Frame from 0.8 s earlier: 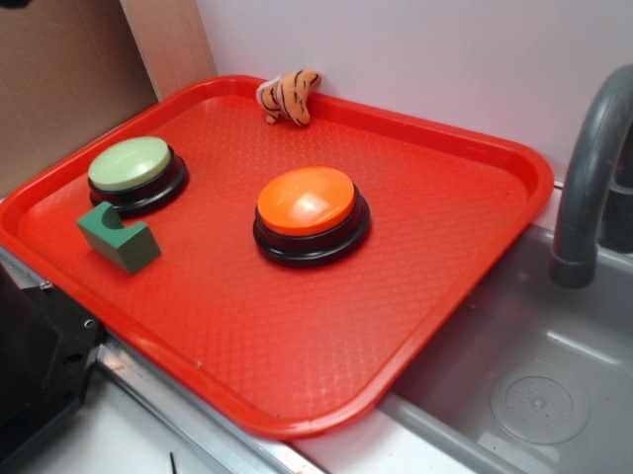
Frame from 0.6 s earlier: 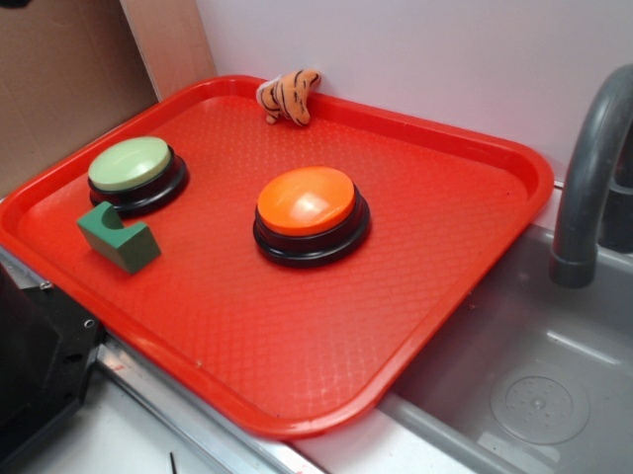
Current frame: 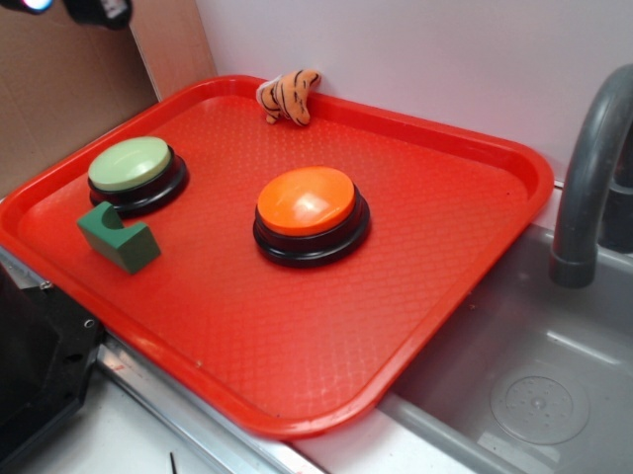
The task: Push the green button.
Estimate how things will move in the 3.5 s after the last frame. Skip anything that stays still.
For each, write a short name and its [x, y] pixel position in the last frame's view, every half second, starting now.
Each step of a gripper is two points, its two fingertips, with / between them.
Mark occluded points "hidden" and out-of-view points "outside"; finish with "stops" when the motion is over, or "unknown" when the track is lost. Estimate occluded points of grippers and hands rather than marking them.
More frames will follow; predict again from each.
robot's right gripper: [41, 13]/[107, 26] [103, 118]/[152, 132] [110, 135]/[152, 156] [121, 141]/[157, 164] [96, 118]/[134, 144] [74, 92]/[113, 117] [65, 67]/[105, 91] [79, 43]/[119, 66]

